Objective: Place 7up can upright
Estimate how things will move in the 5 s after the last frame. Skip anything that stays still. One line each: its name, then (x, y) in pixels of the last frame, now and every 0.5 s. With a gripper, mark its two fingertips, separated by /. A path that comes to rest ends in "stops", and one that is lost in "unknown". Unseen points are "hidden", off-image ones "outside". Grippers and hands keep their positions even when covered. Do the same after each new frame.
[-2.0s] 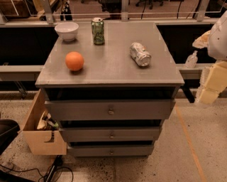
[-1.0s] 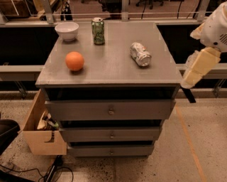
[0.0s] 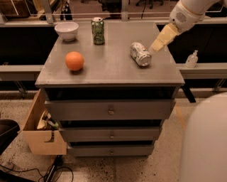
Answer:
robot gripper with yellow fingers: (151, 52)/(177, 30) (148, 42)/(175, 22) (144, 39)/(175, 22) (139, 40)/(174, 25) (133, 42)/(170, 30) (128, 46)/(166, 36) (125, 52)/(161, 44) (125, 57)/(157, 50) (128, 61)/(154, 53) (131, 60)/(150, 53) (132, 60)/(149, 53)

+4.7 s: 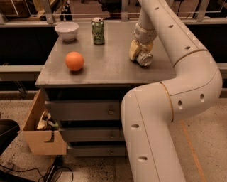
silver and green 7up can: (142, 54) (142, 54) (142, 54) (142, 54) (149, 48) (162, 37) (177, 22) (188, 10) (183, 20) (173, 38) (167, 48)
robot gripper with yellow fingers: (132, 60)/(149, 53) (132, 60)/(149, 53) (132, 60)/(150, 53) (132, 60)/(150, 53) (139, 52)/(157, 46) (150, 40)/(168, 34) (163, 23)/(181, 17) (173, 9)/(189, 3) (170, 20)/(180, 12) (162, 40)/(168, 29) (158, 51)/(163, 41)

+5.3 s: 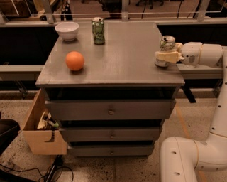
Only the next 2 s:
robot gripper with yellow fingers: (156, 55)/(161, 46) (155, 55)/(160, 46) (154, 54)/(159, 45) (153, 56)/(159, 44) (153, 61)/(159, 42)

